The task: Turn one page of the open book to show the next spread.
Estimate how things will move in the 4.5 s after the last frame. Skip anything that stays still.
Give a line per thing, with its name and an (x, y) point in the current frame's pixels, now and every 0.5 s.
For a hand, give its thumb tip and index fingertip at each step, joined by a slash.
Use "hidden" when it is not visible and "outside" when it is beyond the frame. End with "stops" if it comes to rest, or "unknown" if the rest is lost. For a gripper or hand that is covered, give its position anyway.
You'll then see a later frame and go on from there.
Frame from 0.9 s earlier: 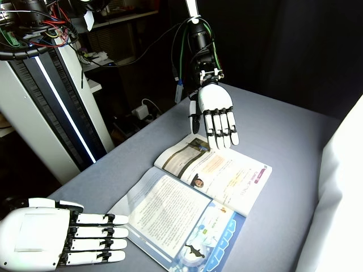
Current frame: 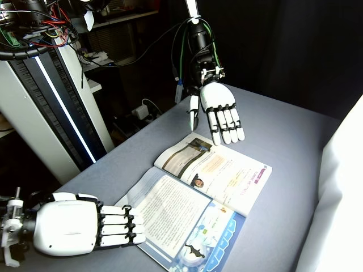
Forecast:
printed book page: (179, 222) (180, 220) (181, 219) (200, 195) (216, 179) (222, 173) (215, 168) (213, 172) stops
left white robot hand: (100, 202)/(141, 212) (106, 201)/(147, 210) (113, 199)/(153, 209) (141, 180)/(178, 185) (160, 159)/(195, 158) (161, 133)/(195, 125) (145, 109)/(179, 96) (131, 125)/(171, 117) (110, 170)/(158, 178) (107, 178)/(153, 189)
right white robot hand: (193, 130)/(217, 144) (198, 126)/(224, 137) (203, 122)/(230, 130) (205, 119)/(233, 125) (207, 114)/(238, 117) (208, 106)/(244, 105) (212, 101)/(249, 97) (205, 105)/(241, 105) (196, 112)/(231, 115) (189, 118)/(220, 124)

